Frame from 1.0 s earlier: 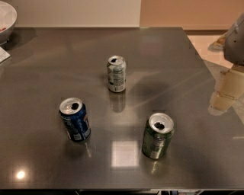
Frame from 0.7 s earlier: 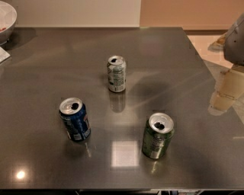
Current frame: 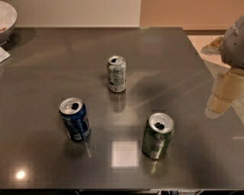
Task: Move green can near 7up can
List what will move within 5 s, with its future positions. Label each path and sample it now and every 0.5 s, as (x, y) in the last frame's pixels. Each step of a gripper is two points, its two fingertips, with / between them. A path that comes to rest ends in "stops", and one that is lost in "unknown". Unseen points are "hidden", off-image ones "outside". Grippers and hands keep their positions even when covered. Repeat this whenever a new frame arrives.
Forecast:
green soda can: (158, 136) (158, 136) (158, 136) (158, 136) (158, 136) (158, 136) (157, 136) (156, 126) (150, 106) (142, 88) (136, 80)
robot gripper: (201, 51)/(209, 116) (185, 62)/(199, 129) (167, 75)/(189, 144) (159, 81)/(185, 151) (151, 88)/(182, 158) (146, 98)/(174, 159) (144, 116)/(158, 148) (144, 108)/(155, 136) (140, 88)/(147, 112) (133, 72)/(137, 92) (128, 63)/(130, 82)

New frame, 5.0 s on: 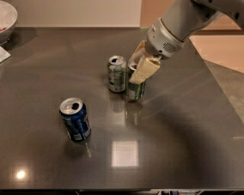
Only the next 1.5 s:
robot gripper: (128, 63)/(130, 82) (128, 63)/(129, 80) (127, 62)/(128, 79) (130, 57)/(130, 84)

